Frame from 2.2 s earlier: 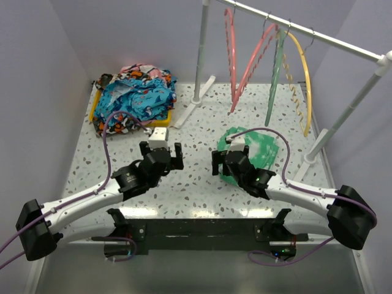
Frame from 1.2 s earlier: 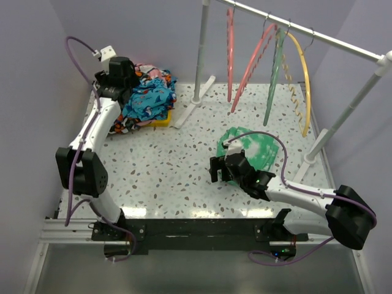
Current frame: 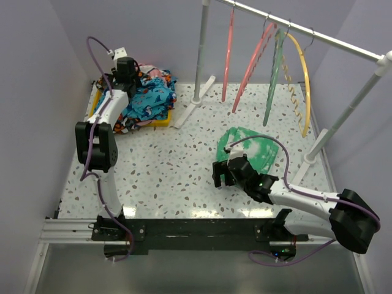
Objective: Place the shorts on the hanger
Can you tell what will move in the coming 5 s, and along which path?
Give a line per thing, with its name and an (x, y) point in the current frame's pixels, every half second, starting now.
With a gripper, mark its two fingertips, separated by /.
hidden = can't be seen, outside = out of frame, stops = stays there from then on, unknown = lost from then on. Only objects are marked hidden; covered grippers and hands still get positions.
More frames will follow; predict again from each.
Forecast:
blue shark-print shorts: (134, 100) (136, 100) (136, 88) (127, 81) (125, 91) (155, 143) (173, 172) stops
robot's left gripper: (126, 83)/(134, 80) (126, 81)/(128, 80) (112, 51)/(112, 51) (99, 23)/(99, 23) (99, 29)/(99, 29) (156, 110)/(156, 110) (182, 151)/(188, 152) (161, 152)/(168, 153) (163, 176)/(168, 178) (158, 183)/(168, 189) (157, 181)/(166, 187)
robot's right gripper: (213, 176)/(231, 170) (213, 177)/(230, 171) (210, 176)/(227, 170) (208, 175)/(226, 169) (208, 167)/(225, 162) (209, 162)/(224, 158) (195, 173)/(210, 170) (191, 178)/(207, 173) (204, 189)/(219, 186) (196, 195)/(210, 191) (198, 193)/(207, 191)

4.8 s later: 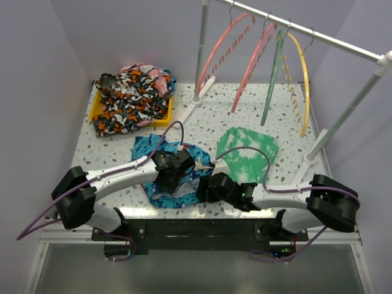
blue shark-print shorts: (172, 171) (174, 168) (179, 158) (183, 145) (184, 165) (185, 169) stops
robot's left gripper: (159, 184)/(168, 190) (158, 174)/(158, 174) (128, 128)/(128, 128) (120, 95)/(120, 95) (155, 145)/(155, 145) (155, 143)/(171, 142) (151, 82)/(176, 86) (195, 32)/(214, 44) (201, 33)/(215, 44) (207, 47)/(215, 54) (209, 55)/(214, 58)
robot's right gripper: (196, 194)/(208, 191) (205, 189)/(206, 189) (224, 158)/(225, 158) (244, 107)/(244, 107) (219, 166)/(219, 166) (218, 176)/(218, 176) (215, 176)/(216, 176) (215, 178)/(215, 178) (215, 180)/(215, 180) (214, 182)/(214, 182) (213, 184)/(214, 184)

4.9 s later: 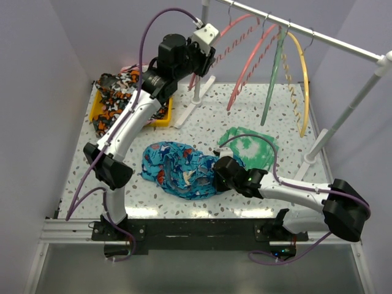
pink plastic hanger: (224, 48) (226, 48) (221, 44) (220, 40) (214, 43) (194, 74) (166, 128) (156, 159) (164, 171) (170, 177) (172, 170)
robot's left gripper: (208, 53)/(214, 58) (210, 53)/(212, 55) (204, 46)/(207, 47) (203, 45)/(205, 47) (198, 47)/(200, 49) (172, 82)/(175, 83) (142, 135)/(144, 138) (134, 164)/(136, 166) (145, 173)/(146, 175) (156, 174)/(157, 176) (157, 170)/(159, 172)
robot's right gripper: (213, 184)/(214, 184) (213, 184)/(213, 184) (213, 184)/(214, 184) (214, 184)/(214, 184) (214, 184)/(214, 184) (218, 181)/(218, 181) (229, 180)/(229, 180) (221, 166)/(221, 166) (229, 169)/(229, 169) (229, 171)/(230, 171) (225, 170)/(225, 170)

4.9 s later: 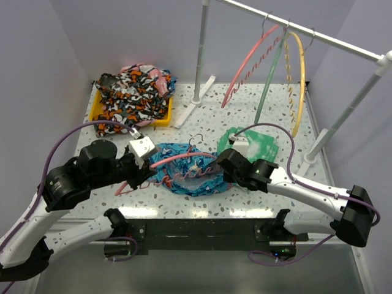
blue shark-print shorts: (190, 169) (192, 169) (193, 169) (195, 169) (196, 168) (195, 169) (204, 169) (211, 170) (210, 170) (205, 173) (204, 175)
pink plastic hanger: (171, 170) (174, 171) (182, 174) (194, 174) (197, 173) (198, 172) (199, 168) (200, 167) (199, 168) (200, 177) (200, 182)
robot's left gripper: (156, 169)/(158, 171) (155, 170)/(156, 172) (167, 174)/(168, 177) (177, 173)/(178, 176) (178, 173)/(179, 175) (182, 173)/(183, 176) (181, 172)/(183, 174) (174, 172)/(175, 174) (177, 171)/(178, 174) (184, 175)/(185, 178) (186, 178)/(187, 181)
robot's right gripper: (226, 172)/(226, 172) (220, 162)/(220, 162) (227, 176)/(227, 176) (232, 172)/(233, 172) (234, 167)/(235, 167) (226, 169)/(227, 169) (228, 161)/(228, 161) (230, 156)/(230, 156) (221, 157)/(221, 157) (221, 168)/(227, 167) (210, 166)/(223, 162)

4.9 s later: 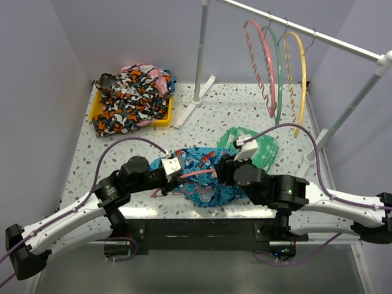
pink plastic hanger: (200, 182) (200, 183) (202, 184) (204, 184) (207, 186) (209, 185) (210, 185) (213, 180) (216, 175) (214, 170) (209, 165)
robot's left gripper: (186, 178)/(187, 180) (186, 178)/(187, 181) (190, 181)/(191, 183) (175, 158)/(188, 169) (168, 161)/(176, 164) (178, 181)/(184, 184) (184, 181)/(188, 183) (176, 175)/(176, 175) (166, 169)/(166, 169) (159, 168)/(159, 168) (160, 170)/(160, 170)
robot's right gripper: (214, 164)/(225, 161) (210, 167)/(224, 164) (220, 167)/(221, 166) (222, 166)/(223, 166) (225, 168)/(226, 168) (226, 168)/(227, 167) (227, 167)/(227, 167) (237, 161)/(238, 161) (243, 160)/(243, 160) (241, 153)/(241, 153) (230, 147)/(231, 147)

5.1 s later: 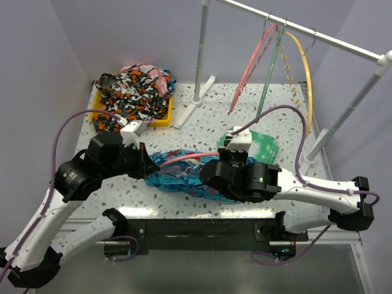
blue shark-print shorts: (200, 175) (193, 171) (180, 162) (163, 157) (160, 159) (166, 162) (166, 163) (167, 166) (167, 168) (166, 167) (164, 165)
pink plastic hanger: (208, 164) (199, 158) (190, 147) (178, 132) (178, 128) (182, 128) (179, 133) (180, 136) (180, 139) (177, 136) (173, 131)
robot's left gripper: (159, 168)/(159, 168) (150, 163)/(150, 163) (155, 155)/(155, 155) (139, 125)/(139, 125) (132, 128)/(152, 131) (121, 133)/(143, 141) (131, 133)/(148, 144) (137, 151)/(148, 161) (143, 159)/(145, 161) (136, 157)/(138, 159) (133, 156)/(136, 157)
robot's right gripper: (228, 145)/(229, 145) (216, 138)/(217, 138) (191, 125)/(192, 125) (167, 101)/(168, 101) (169, 113)/(170, 113) (174, 104)/(174, 103) (166, 112)/(167, 112) (164, 116)/(164, 115) (163, 122)/(175, 109) (178, 126)/(195, 113) (173, 135)/(177, 132)

